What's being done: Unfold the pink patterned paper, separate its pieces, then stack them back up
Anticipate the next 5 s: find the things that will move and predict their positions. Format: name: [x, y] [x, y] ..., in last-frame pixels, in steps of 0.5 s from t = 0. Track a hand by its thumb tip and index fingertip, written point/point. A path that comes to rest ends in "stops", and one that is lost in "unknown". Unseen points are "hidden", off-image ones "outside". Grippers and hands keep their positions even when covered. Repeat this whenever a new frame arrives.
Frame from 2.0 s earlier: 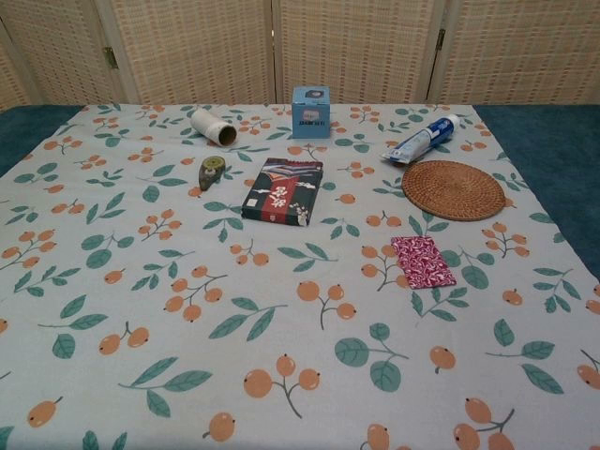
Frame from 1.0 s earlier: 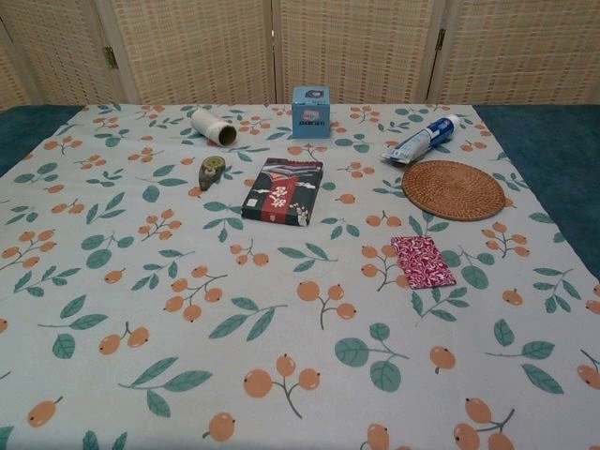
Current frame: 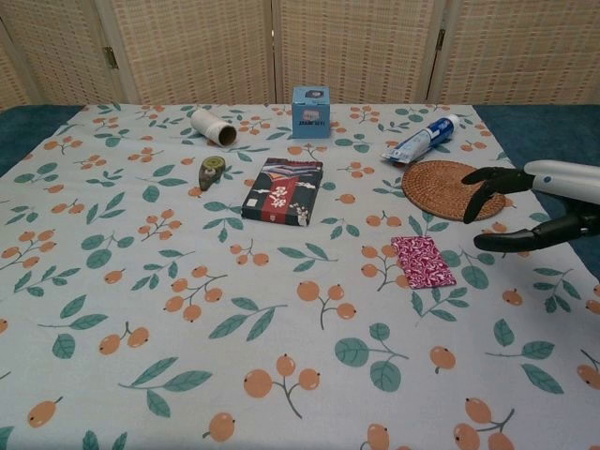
pink patterned paper piece: [423, 262] [423, 262] [423, 262] [423, 262] [428, 282] [446, 314] [460, 334] [464, 347] [466, 352] stops
pink patterned paper piece: [423, 262] [423, 262] [423, 262] [423, 262] [427, 274] [437, 295] [444, 307] [447, 317] stops
silver and black robot hand: [475, 242]/[467, 221] [434, 268]/[434, 247] [420, 265]/[422, 243] [409, 265]/[414, 247] [415, 290]/[416, 264] [438, 316]/[432, 283] [457, 324]/[447, 289] [463, 345]/[450, 307] [459, 338]/[447, 301] [442, 337]/[434, 301] [489, 367]/[470, 323]

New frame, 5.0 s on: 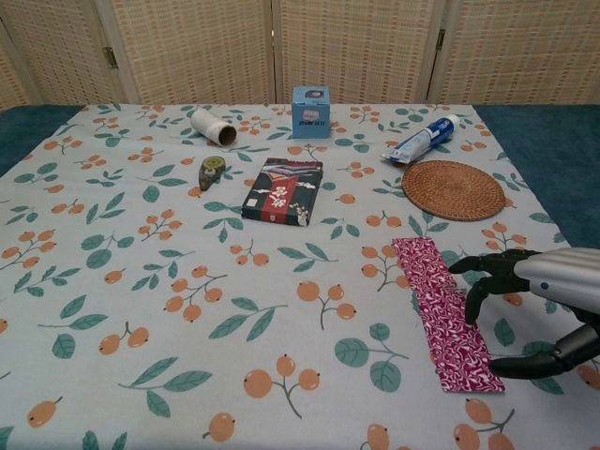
pink patterned paper piece: [466, 352] [448, 356] [448, 356] [445, 356] [437, 354] [430, 352] [427, 352] [421, 351] [415, 351] [411, 350] [391, 346]
silver and black robot hand: [489, 367]/[470, 323] [461, 382]/[445, 338] [447, 380]/[431, 335] [489, 385]/[461, 334] [491, 404]/[464, 354] [475, 404]/[452, 355] [475, 401]/[452, 353] [469, 407]/[447, 359] [439, 393]/[422, 347] [455, 397]/[436, 349] [433, 397]/[417, 350]

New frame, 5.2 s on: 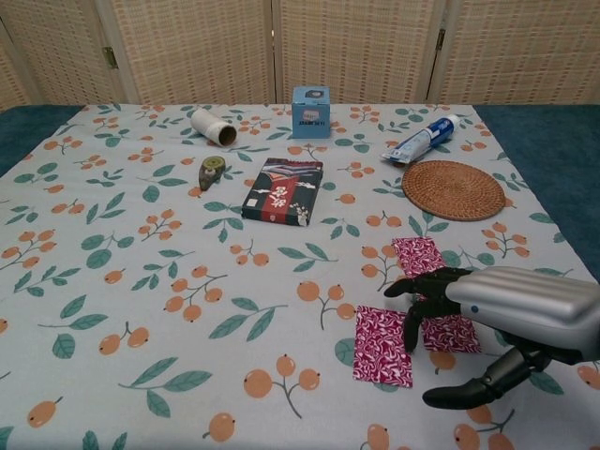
pink patterned paper piece: [446, 319] [446, 319] [446, 319] [446, 319] [453, 328] [457, 334] stops
silver and black robot hand: [425, 397]/[409, 351] [467, 351]/[444, 293] [475, 341]/[448, 277] [459, 339]/[436, 280] [461, 352]/[435, 292] [472, 353]/[442, 288] [477, 356]/[438, 279] [461, 344]/[420, 262] [439, 301]/[409, 233] [428, 285]/[404, 226] [427, 288]/[405, 230]

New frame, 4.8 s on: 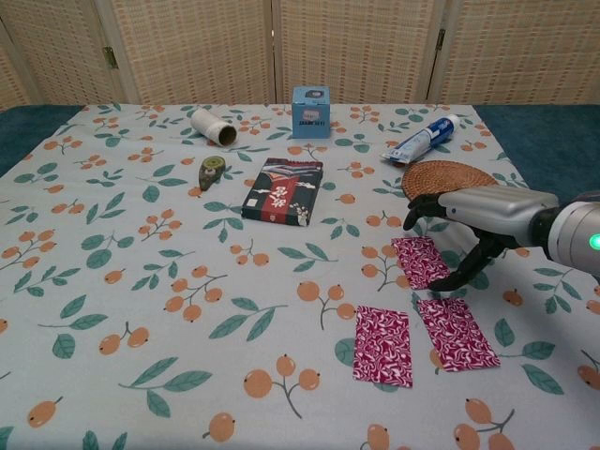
pink patterned paper piece: [423, 262] [423, 262] [422, 260] [423, 258] [416, 265] [400, 293] [382, 321] [382, 330] [384, 331] [384, 335] [385, 342]
silver and black robot hand: [428, 287]/[405, 229] [426, 289]/[404, 232] [425, 289]/[405, 234] [429, 285]/[409, 232] [427, 290]/[406, 240] [417, 319]/[394, 268] [398, 348]/[375, 294] [395, 359]/[375, 302] [397, 362]/[377, 302] [392, 366]/[369, 297] [405, 369]/[374, 288]

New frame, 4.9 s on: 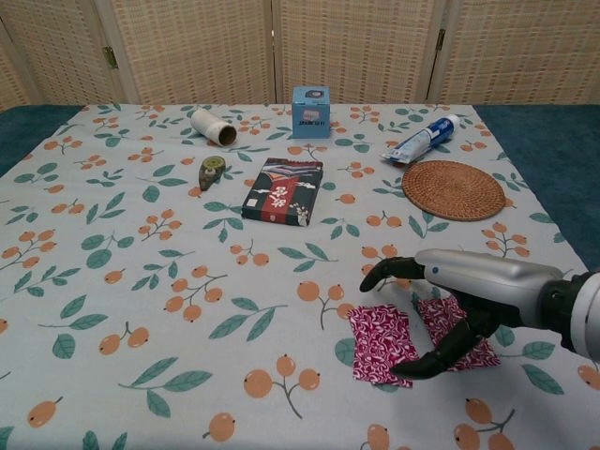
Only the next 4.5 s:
pink patterned paper piece: [457, 334] [457, 334] [457, 334] [457, 334] [457, 334] [458, 337] [449, 330] [407, 333] [382, 339] [381, 343]
silver and black robot hand: [391, 370]/[362, 291] [463, 363]/[425, 278] [470, 372]/[431, 287] [467, 376]/[429, 291] [466, 376]/[431, 295] [467, 374]/[436, 299] [460, 364]/[432, 294] [417, 365]/[393, 297] [387, 371]/[367, 304] [389, 375]/[363, 300]

